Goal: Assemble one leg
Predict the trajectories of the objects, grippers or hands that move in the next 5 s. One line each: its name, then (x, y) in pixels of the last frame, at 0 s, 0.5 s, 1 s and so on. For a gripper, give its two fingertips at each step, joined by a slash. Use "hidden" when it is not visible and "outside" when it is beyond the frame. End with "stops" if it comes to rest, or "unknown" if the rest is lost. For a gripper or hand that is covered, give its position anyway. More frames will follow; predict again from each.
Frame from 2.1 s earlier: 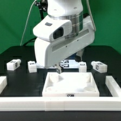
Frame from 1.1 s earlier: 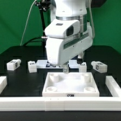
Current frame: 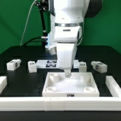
white square tabletop: (70, 85) (70, 85) (70, 85) (70, 85) (70, 86) (70, 86) (86, 88) stops
gripper: (68, 75)/(70, 68) (72, 76)/(71, 69) (72, 80)/(71, 72) (70, 80)/(70, 74) (70, 77)/(70, 77) (70, 77)/(70, 77) (83, 79)/(83, 78) (83, 79)/(83, 79) (84, 83)/(82, 75) (84, 84)/(82, 75) (87, 72)/(86, 64)

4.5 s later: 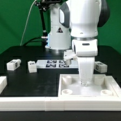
white tagged table leg: (100, 67) (100, 67) (100, 67) (100, 67) (100, 67) (100, 67) (100, 67) (100, 67) (100, 67) (99, 67) (99, 62)
gripper: (84, 84)/(82, 75) (87, 72)/(86, 64) (86, 70)/(88, 63) (85, 67)/(96, 63) (87, 66)/(102, 63) (94, 62)/(108, 59) (93, 63)/(106, 60) (94, 65)/(107, 62) (95, 66)/(104, 64) (97, 65)/(103, 64) (97, 61)/(103, 59)

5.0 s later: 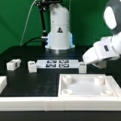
white tagged table leg: (99, 62) (100, 60) (99, 57) (99, 54) (99, 53) (100, 56) (102, 59) (103, 67) (105, 71) (107, 75) (110, 79)
gripper: (97, 61)/(103, 59) (98, 59)/(104, 58) (99, 62)/(105, 60) (95, 50)/(102, 49) (93, 51)/(100, 50) (95, 55)/(103, 53) (96, 57)/(105, 56) (99, 65)/(108, 64) (99, 69)/(108, 68) (101, 73)/(110, 72) (104, 77)/(113, 76)

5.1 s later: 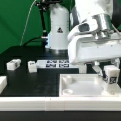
gripper: (104, 77)/(113, 76) (103, 77)/(114, 76) (98, 78)/(118, 75) (99, 76)/(118, 73) (101, 76)/(120, 71) (99, 74)/(118, 68) (98, 75)/(117, 69) (97, 75)/(116, 70) (102, 81)/outside (106, 80)/(116, 77) (104, 80)/(113, 77)

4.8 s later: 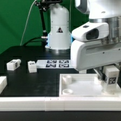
white tagged table leg: (110, 80) (108, 80) (106, 80) (107, 80) (106, 80) (106, 80) (107, 80) (108, 80) (108, 80) stops
gripper: (104, 80)/(113, 77) (102, 80)/(112, 79) (103, 80)/(113, 80) (105, 79)/(114, 81) (99, 79)/outside (98, 81)/(120, 77) (98, 82)/(115, 77) (102, 80)/(111, 78) (102, 80)/(112, 79) (105, 79)/(114, 81) (106, 78)/(115, 81)

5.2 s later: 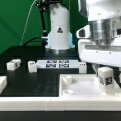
gripper: (101, 77)/(119, 82) (96, 79)/(120, 78) (96, 81)/(117, 76) (102, 79)/(111, 77) (101, 79)/(112, 79) (103, 78)/(111, 80) (100, 77)/(115, 81) (96, 78)/(120, 79) (96, 79)/(118, 77) (102, 79)/(112, 77) (100, 79)/(111, 79)

